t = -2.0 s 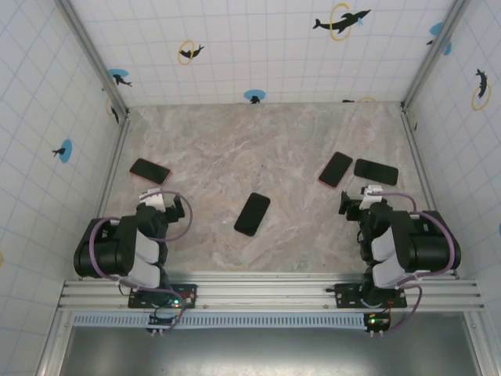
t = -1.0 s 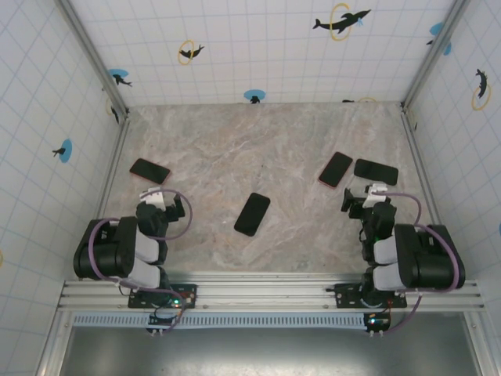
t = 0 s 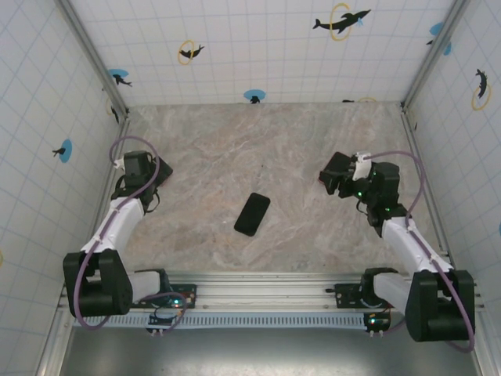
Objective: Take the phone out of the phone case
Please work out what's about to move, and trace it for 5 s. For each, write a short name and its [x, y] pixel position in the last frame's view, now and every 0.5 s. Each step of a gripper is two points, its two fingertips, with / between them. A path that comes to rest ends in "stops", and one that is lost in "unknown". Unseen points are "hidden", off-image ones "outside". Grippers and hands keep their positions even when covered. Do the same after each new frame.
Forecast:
black phone with blue edge: [149, 171] [149, 171] [149, 171] [149, 171] [149, 171] [149, 171] [150, 165] [174, 153] [206, 154] [223, 158] [226, 157]
pink phone case: [149, 171] [149, 171] [149, 171] [149, 171] [149, 171] [149, 171] [150, 165] [174, 153] [206, 154] [223, 158] [226, 157]
robot's left gripper: [143, 182]/[162, 163] [138, 184]/[156, 164] [140, 178]/[156, 159] [141, 179]/[155, 160] [144, 182]/[156, 164] [145, 181]/[155, 166] [146, 176]/[156, 161] [165, 159]/[178, 143] [197, 160]/[211, 145] [213, 164]/[227, 149] [218, 164]/[233, 149]
robot's right gripper: [321, 172]/[343, 168] [285, 175]/[303, 166] [265, 178]/[281, 168] [264, 180]/[281, 170] [264, 179]/[281, 170] [265, 179]/[282, 171] [264, 176]/[281, 171] [253, 174]/[269, 171] [237, 169]/[250, 169] [232, 163]/[241, 165] [231, 162]/[234, 163]

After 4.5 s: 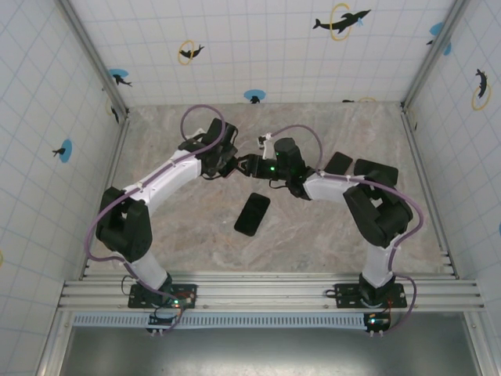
black phone with blue edge: [223, 158] [226, 157] [229, 155] [240, 145] [249, 136] [252, 133] [252, 131] [252, 128] [254, 127] stops
pink phone case: [223, 158] [226, 157] [229, 155] [240, 146] [249, 137] [252, 134] [252, 131] [252, 129] [254, 128] stops
robot's left gripper: [213, 164]/[227, 149] [218, 164]/[233, 149] [218, 165]/[236, 145] [210, 157]/[225, 139] [227, 136]/[235, 125] [240, 126]/[242, 120] [244, 124]/[246, 121] [246, 118]/[246, 117] [242, 116]/[243, 115] [248, 119]/[248, 118] [247, 118]/[248, 117]
robot's right gripper: [232, 163]/[241, 165] [231, 162]/[234, 163] [232, 161]/[233, 161] [249, 152]/[250, 153] [257, 141]/[257, 142] [260, 140]/[260, 141] [260, 139]/[260, 140] [261, 137]/[261, 139] [266, 146]/[267, 151] stops

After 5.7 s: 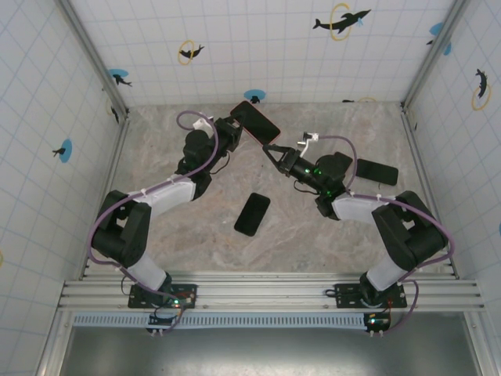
black phone with blue edge: [255, 123] [260, 126] [263, 127] [266, 138] [268, 145] [268, 146] [268, 145] [268, 145] [268, 143] [269, 142] [272, 141]
pink phone case: [255, 123] [260, 126] [263, 127] [266, 138] [268, 144] [268, 145] [268, 145] [268, 145] [268, 143] [269, 142] [272, 141]
robot's left gripper: [246, 115]/[246, 114] [254, 116]/[254, 115] [256, 115]/[257, 114] [267, 123]/[268, 124] [269, 131]/[269, 133] [269, 132]/[269, 133] [269, 131]/[269, 133] [269, 131]/[269, 132] [269, 130]/[269, 132] [270, 129]/[271, 131] [276, 133]/[276, 134]
robot's right gripper: [264, 147]/[264, 148] [267, 161]/[267, 161] [274, 161]/[278, 160] [275, 177]/[278, 169] [273, 171]/[274, 166] [272, 173]/[272, 168] [272, 173]/[272, 169] [272, 174]/[272, 170] [272, 171]/[272, 169] [273, 166]/[274, 164] [278, 157]/[279, 154]

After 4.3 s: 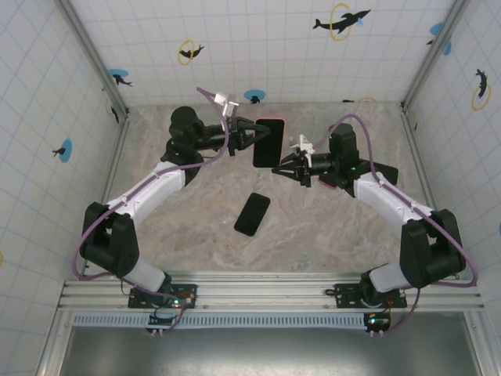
black phone with blue edge: [268, 143] [271, 141] [273, 140] [274, 138] [272, 134] stops
pink phone case: [268, 143] [271, 141] [273, 140] [274, 138] [272, 134] stops
robot's left gripper: [270, 130]/[270, 132] [271, 127]/[271, 128] [279, 139]/[279, 140] [271, 122]/[272, 122] [265, 119]/[266, 118] stops
robot's right gripper: [272, 169]/[272, 166] [275, 162]/[275, 160] [281, 151]/[282, 148] [296, 152]/[302, 146] [294, 147]/[298, 147] [296, 146]/[298, 147] [295, 147]/[296, 148] [295, 148]/[296, 149] [296, 147]/[296, 149] [295, 148]/[295, 150] [289, 152]/[289, 154]

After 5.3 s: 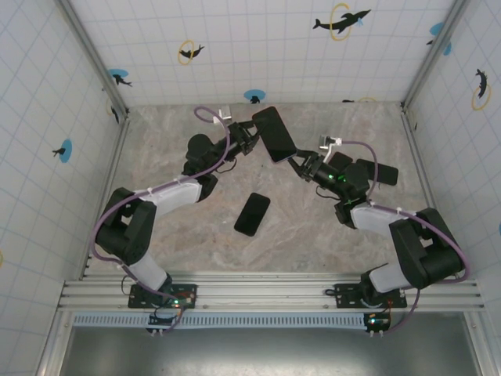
black phone with blue edge: [275, 134] [275, 136] [279, 137] [286, 133] [289, 130] stops
pink phone case: [275, 135] [275, 136] [279, 139] [287, 136] [290, 132] stops
robot's left gripper: [268, 122]/[268, 121] [268, 125]/[268, 122] [266, 138]/[270, 128] [265, 150]/[269, 139] [281, 156]/[282, 144] [287, 150]/[287, 138] [290, 153]/[289, 141] [289, 153]/[289, 142] [292, 154]/[291, 143] [293, 153]/[292, 144] [289, 149]/[288, 140]
robot's right gripper: [285, 149]/[285, 152] [285, 148]/[285, 149] [288, 147]/[288, 148] [294, 143]/[294, 144] stops

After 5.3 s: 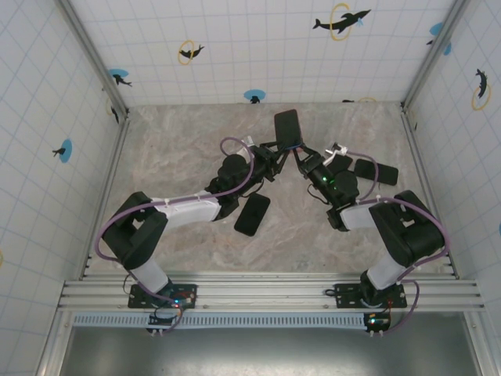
black phone with blue edge: [288, 129] [287, 133] [285, 134] [265, 125] [228, 135] [193, 156] [180, 166] [178, 167] stops
pink phone case: [289, 132] [288, 137] [286, 138] [286, 139] [273, 141] [250, 146] [243, 151] [242, 153] [242, 154] [241, 155] [234, 159]
robot's left gripper: [288, 148]/[287, 141] [286, 145]/[286, 143] [285, 145]/[285, 143] [280, 134]/[280, 133] [226, 144]/[227, 143] [189, 164]/[190, 163] [177, 175]/[177, 174] [174, 174]/[175, 173] [173, 179]/[176, 175] [168, 180]/[174, 173] [158, 181]/[166, 173]
robot's right gripper: [293, 143]/[293, 143] [292, 148]/[292, 148] [290, 149]/[290, 150] [291, 150]/[292, 151] [279, 152]/[279, 153] [255, 156]/[256, 157] [248, 161]/[249, 162] [247, 163]/[248, 164] [246, 164]/[247, 165] [247, 163]/[248, 164] [239, 168]/[240, 168]

